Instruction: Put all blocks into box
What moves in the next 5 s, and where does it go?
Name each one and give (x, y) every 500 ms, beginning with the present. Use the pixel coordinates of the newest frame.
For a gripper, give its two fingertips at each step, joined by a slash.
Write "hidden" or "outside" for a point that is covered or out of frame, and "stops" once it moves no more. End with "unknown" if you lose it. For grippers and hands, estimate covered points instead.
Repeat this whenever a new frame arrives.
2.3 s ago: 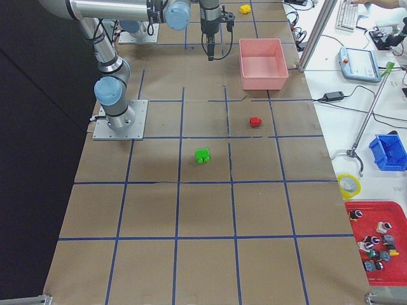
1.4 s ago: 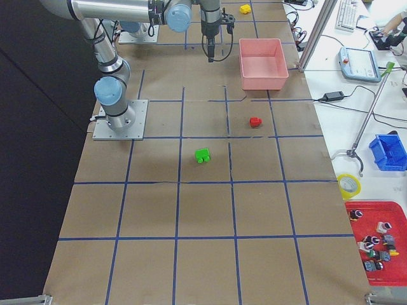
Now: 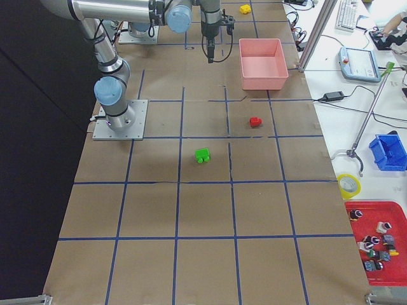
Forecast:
robot's left gripper: outside outside outside outside/(207, 2) (204, 2)/(208, 8) (205, 7)/(209, 13) (205, 9)/(209, 15) (206, 9)/(210, 15) stops
robot's right gripper: (211, 50)/(211, 63) (210, 53)/(210, 65) (211, 61)/(211, 75) (208, 76)/(210, 90) (211, 91)/(213, 106) (217, 121)/(219, 137) (218, 143)/(221, 159) (207, 144)/(212, 160) (202, 146)/(206, 162) (201, 148)/(205, 163) (202, 151)/(205, 163)

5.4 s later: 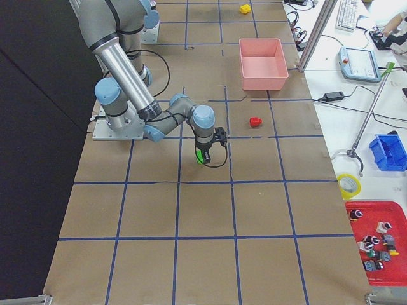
green block: (203, 156) (220, 125) (238, 94) (247, 79) (249, 77) (251, 75) (253, 75) hidden hidden hidden hidden
blue block: hidden hidden (253, 1) (255, 13) (258, 33) (261, 54) (261, 59) hidden hidden (261, 59) (261, 59)
robot's left gripper: outside outside outside (263, 12)/(262, 17) (265, 32)/(265, 38) (268, 31)/(270, 39) (270, 14)/(272, 23) outside/(267, 3) outside outside outside
robot's right gripper: (202, 152)/(205, 162) (211, 144)/(214, 154) (235, 100)/(238, 111) (255, 57)/(257, 68) (260, 47)/(262, 58) (260, 44)/(263, 59) (261, 45)/(265, 62) (264, 72)/(268, 87) (251, 97)/(254, 110) (248, 110)/(251, 123) (250, 114)/(252, 127)

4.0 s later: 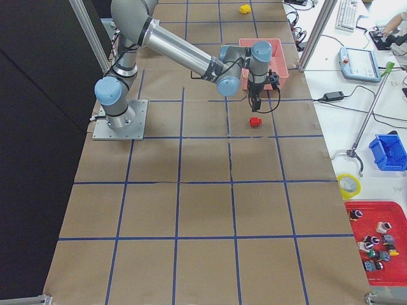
red block: (255, 121) (255, 121) (255, 121) (256, 121) (258, 110) (263, 88) (267, 66) (268, 55) (264, 62) (261, 68) (261, 68)
robot's left gripper: outside outside outside outside (241, 4)/(251, 7) (241, 8)/(251, 12) (242, 9)/(250, 13) (243, 11)/(249, 13) (245, 7)/(251, 10) outside (259, 1)/(263, 5)
robot's right gripper: (251, 97)/(254, 111) (248, 110)/(251, 124) (250, 114)/(252, 127) (250, 116)/(252, 127) (251, 118)/(252, 123) (254, 99)/(254, 104) (256, 63)/(256, 69) (262, 49)/(260, 55) (265, 45)/(263, 58) (265, 42)/(263, 58) (260, 46)/(260, 62)

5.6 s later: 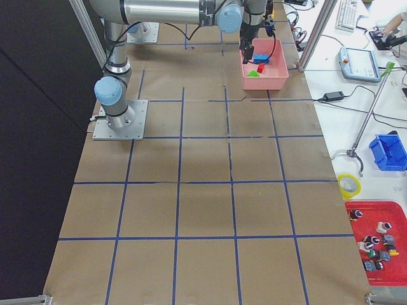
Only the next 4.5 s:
yellow block: (269, 15) (265, 28) (261, 42) (258, 53) stops
robot's left gripper: (268, 16)/(269, 21) (270, 31)/(271, 36) (276, 31)/(279, 38) (271, 13)/(274, 21) outside/(254, 5) outside outside outside outside outside
robot's right gripper: (242, 50)/(245, 63) (222, 50)/(224, 63) (212, 57)/(214, 69) (211, 52)/(211, 65) (212, 45)/(212, 59) (213, 43)/(213, 56) (212, 45)/(212, 58) stops

